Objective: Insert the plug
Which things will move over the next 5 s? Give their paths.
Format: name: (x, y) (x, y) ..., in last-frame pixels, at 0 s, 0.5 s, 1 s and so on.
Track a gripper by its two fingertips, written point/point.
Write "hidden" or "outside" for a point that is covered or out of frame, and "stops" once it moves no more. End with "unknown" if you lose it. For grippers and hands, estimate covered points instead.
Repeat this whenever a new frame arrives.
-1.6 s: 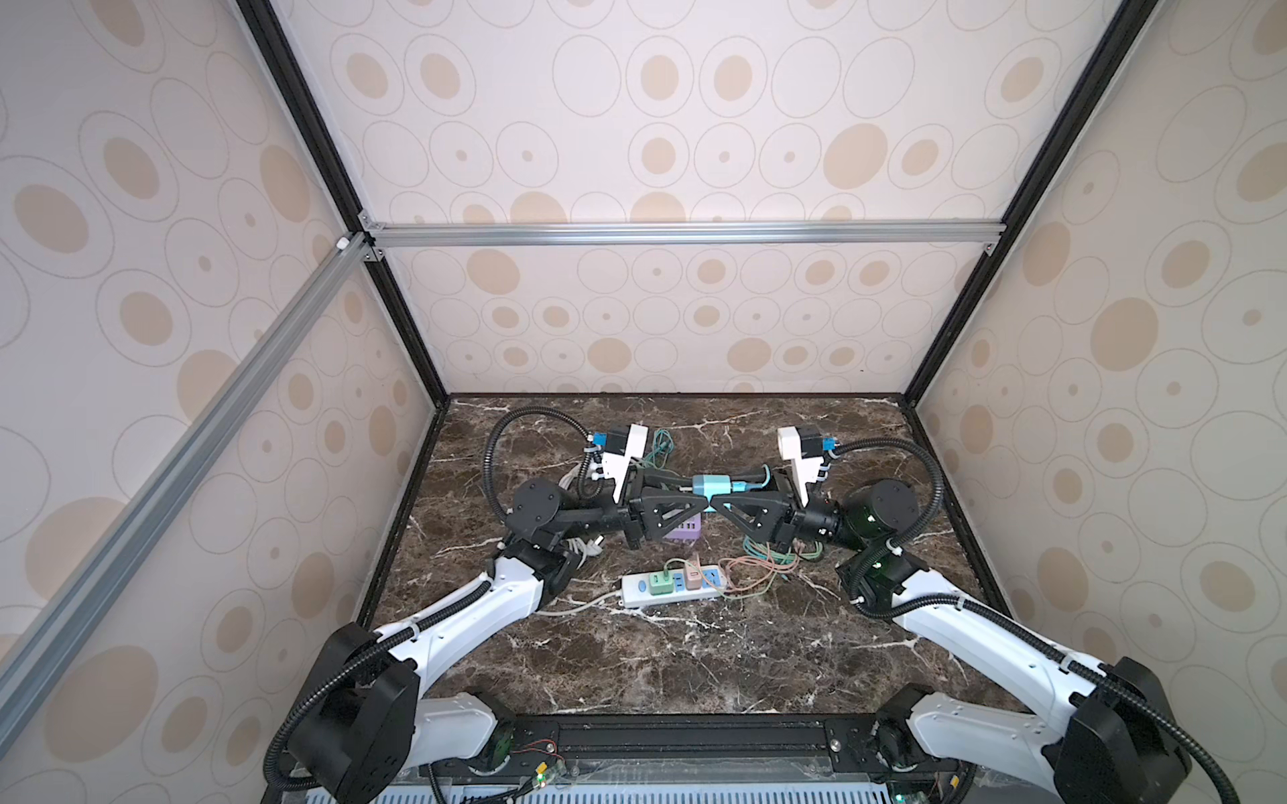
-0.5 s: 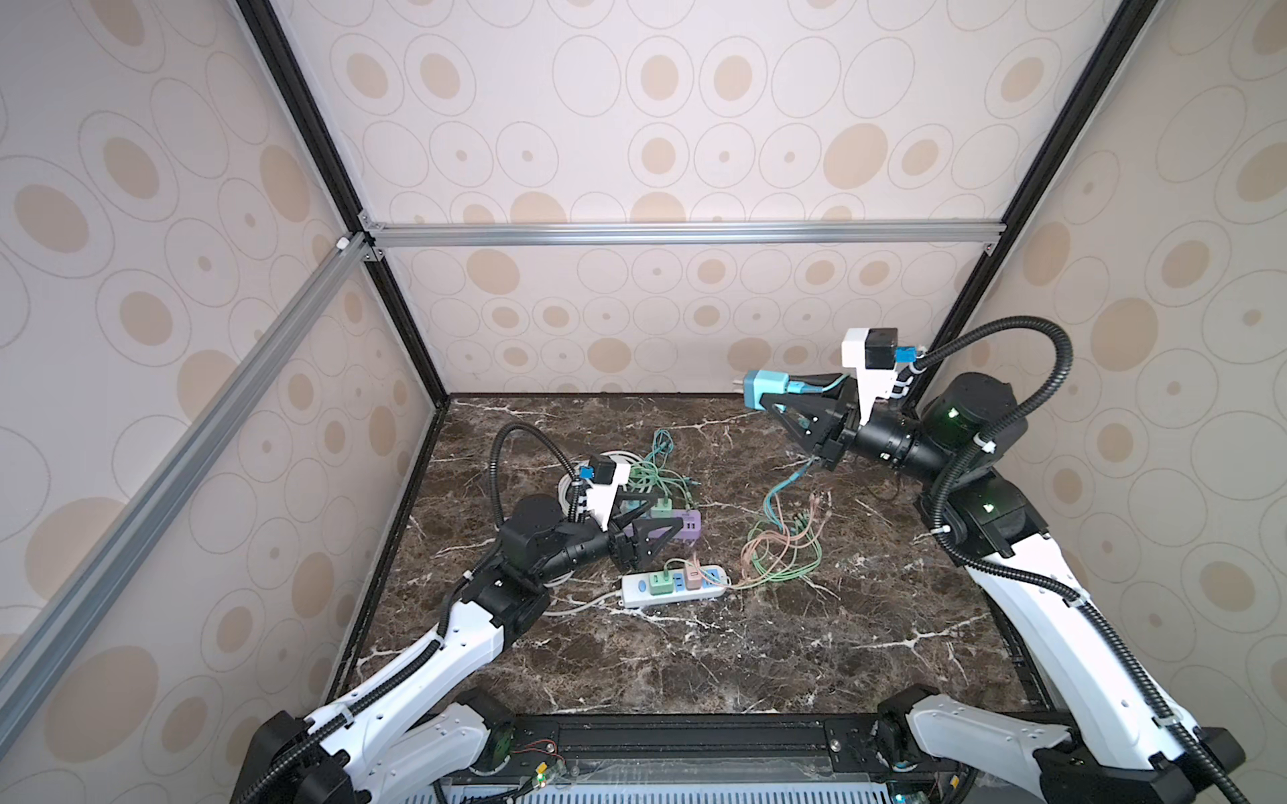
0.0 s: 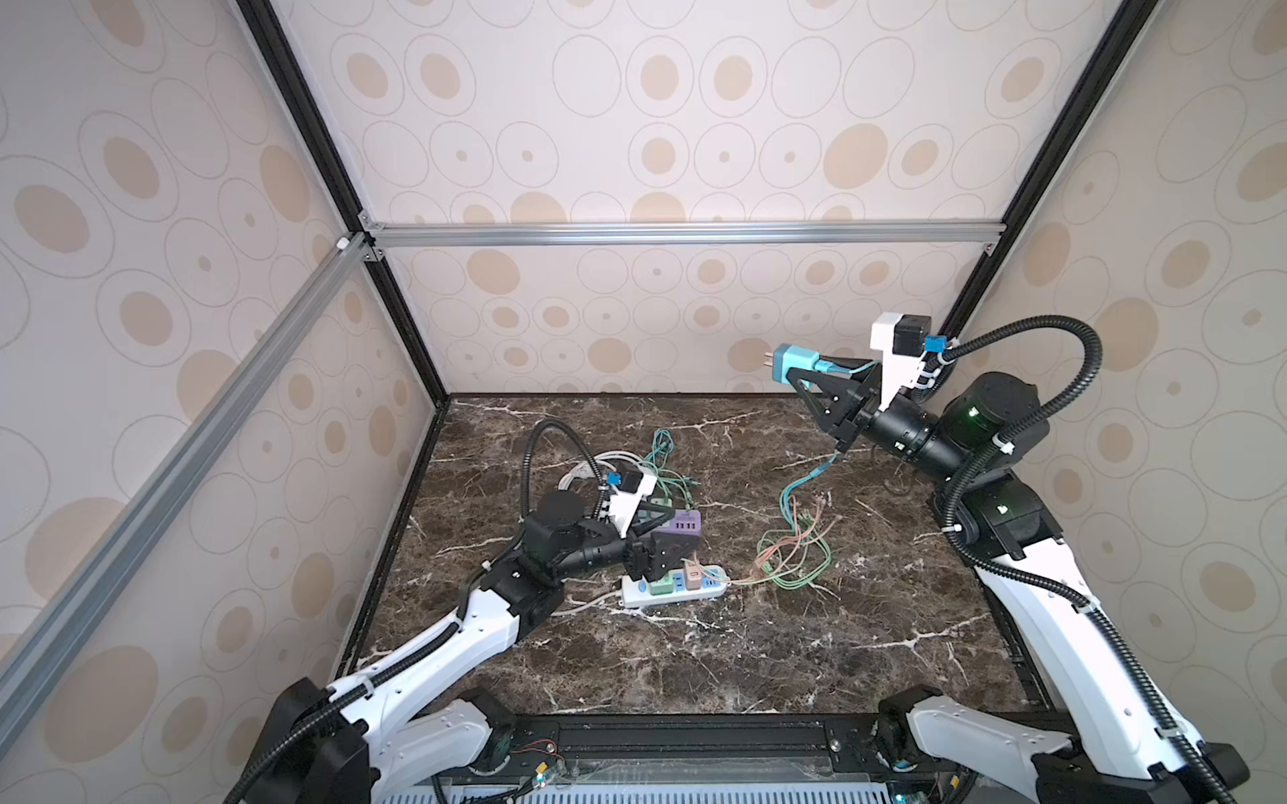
teal charger plug: (794, 364) (804, 366) (812, 369) (818, 369) (841, 340) (873, 316) (900, 378) (865, 436) (809, 475) (766, 505) (730, 543)
pink cable: (786, 547) (790, 547) (792, 548) (792, 552) (794, 556) (798, 559) (802, 554) (791, 571) (779, 596) stops
robot's left gripper: (676, 515)/(698, 541) (749, 540)/(769, 568) (773, 561)/(792, 585) (790, 574)/(797, 584) (781, 591)/(782, 593) (780, 594)/(782, 596) (807, 568)/(808, 570) (771, 596)/(775, 603) (746, 576)/(762, 613) (639, 522)/(673, 538) (597, 566)/(631, 567)
robot's right gripper: (791, 369)/(801, 359) (801, 366)/(812, 359) (808, 370)/(820, 363) (813, 375)/(825, 368) (824, 355)/(839, 350) (874, 291)/(892, 285) (894, 383)/(913, 379) (850, 446)/(866, 442) (804, 478)/(817, 472) (759, 509)/(768, 501) (730, 551)/(735, 540)

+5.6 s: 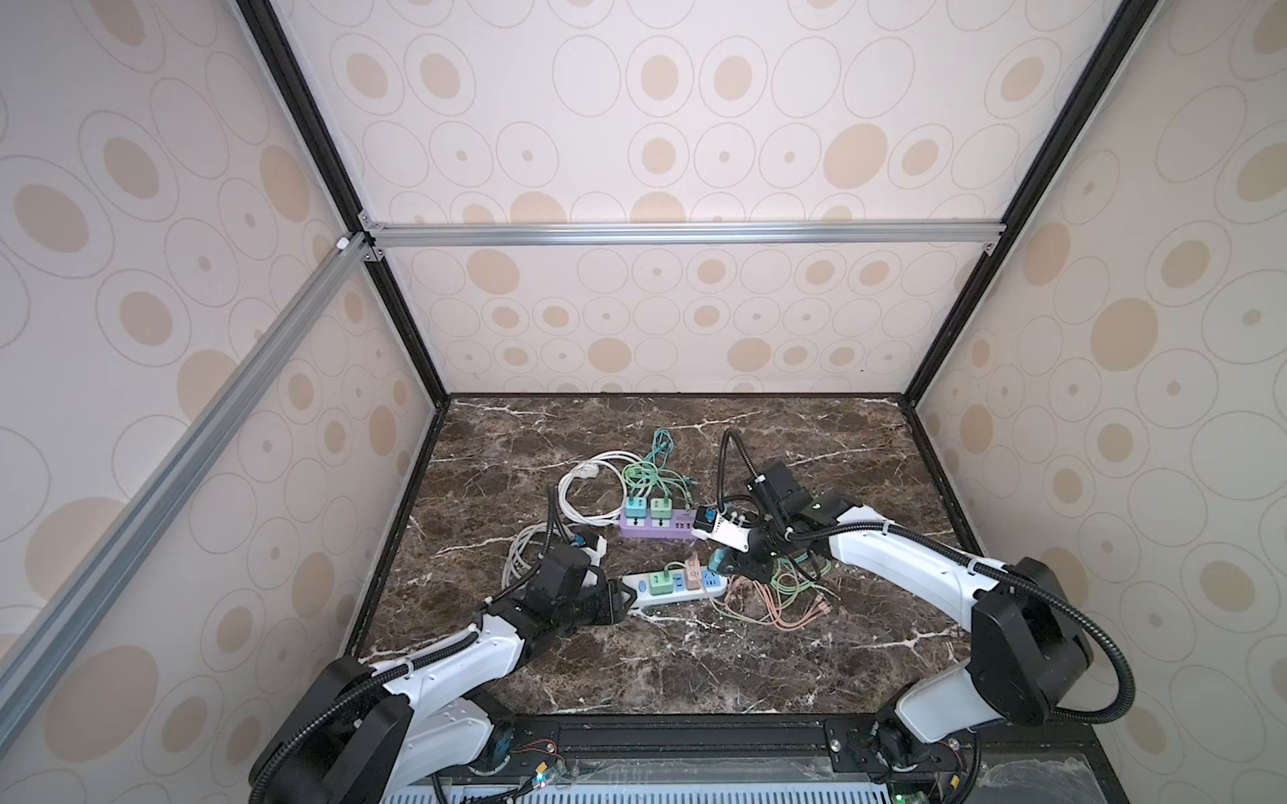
robot's left gripper: (614, 596)/(634, 595) (619, 597)/(632, 595) (622, 579)/(630, 578) stops

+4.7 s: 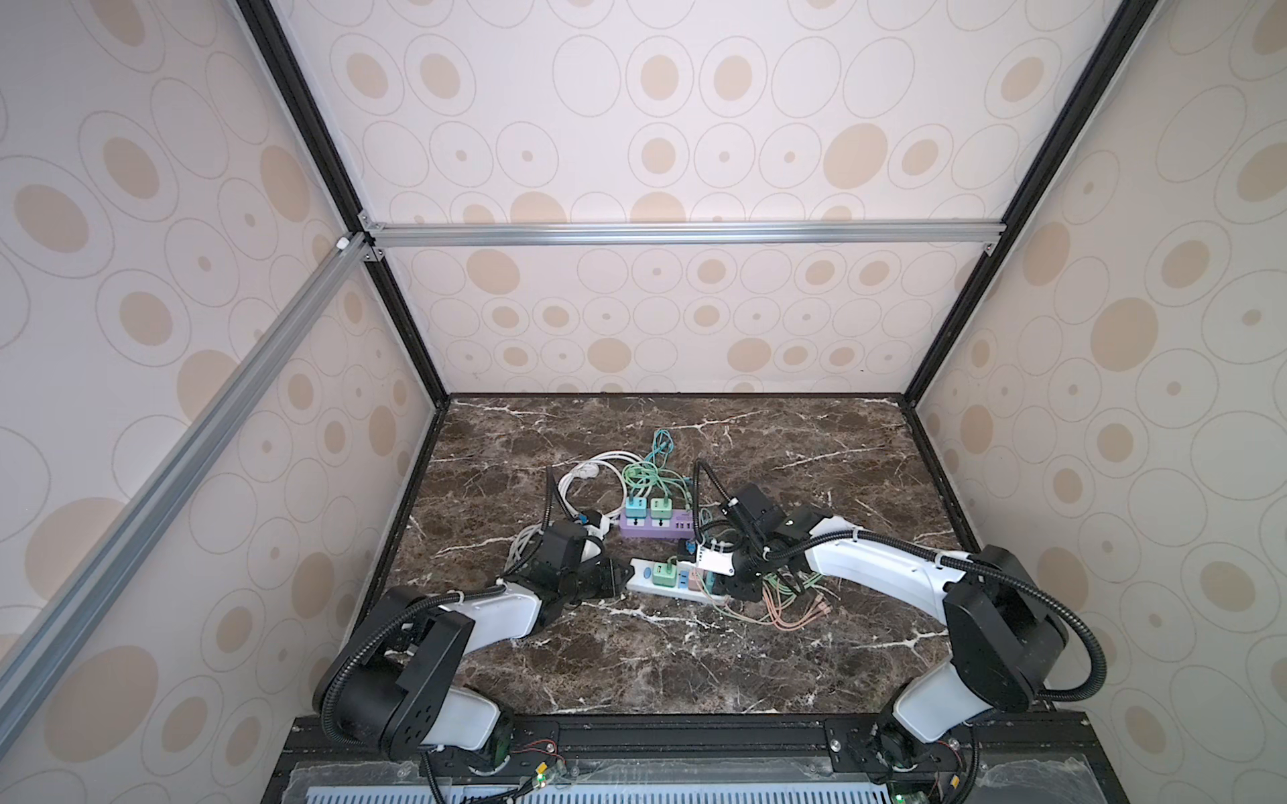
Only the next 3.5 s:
robot's left gripper: (624, 571)/(631, 570) (617, 568)/(625, 567) (605, 558)/(617, 556) (592, 526)/(620, 522) (547, 504)/(593, 499) (498, 499)/(550, 491) (466, 513)/(517, 500) (470, 513)/(522, 503)
robot's right gripper: (717, 590)/(718, 576) (716, 590)/(717, 576) (715, 589)/(717, 574) (715, 585)/(720, 561) (734, 553)/(751, 517) (783, 505)/(823, 484) (821, 512)/(873, 509) (821, 506)/(873, 506)

